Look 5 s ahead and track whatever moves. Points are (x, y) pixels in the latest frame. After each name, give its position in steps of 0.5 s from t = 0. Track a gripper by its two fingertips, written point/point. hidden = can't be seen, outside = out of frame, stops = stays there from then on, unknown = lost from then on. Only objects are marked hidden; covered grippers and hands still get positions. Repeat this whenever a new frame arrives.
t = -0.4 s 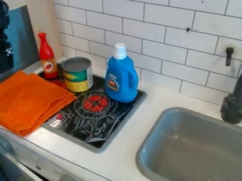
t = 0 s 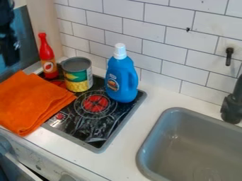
red ketchup bottle: (48, 59) (48, 59) (48, 59) (48, 59) (47, 58) (43, 56) (16, 42) (59, 81) (75, 112) (70, 125) (71, 131)
black robot gripper: (1, 59)/(13, 65) (11, 51)/(28, 57) (22, 44)/(42, 49) (29, 45)/(48, 50) (37, 48)/(48, 50) (33, 44)/(44, 46) (5, 26)/(16, 29) (49, 65)/(59, 69) (64, 95)/(75, 101) (56, 113)/(68, 119) (56, 121)/(67, 127)

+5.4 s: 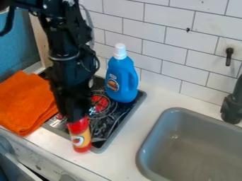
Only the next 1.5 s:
red ketchup bottle: (78, 127) (64, 130) (64, 131) (59, 130)
black robot gripper: (65, 116)/(75, 122) (51, 118)/(61, 125) (51, 118)/(61, 125) (44, 115)/(61, 124)

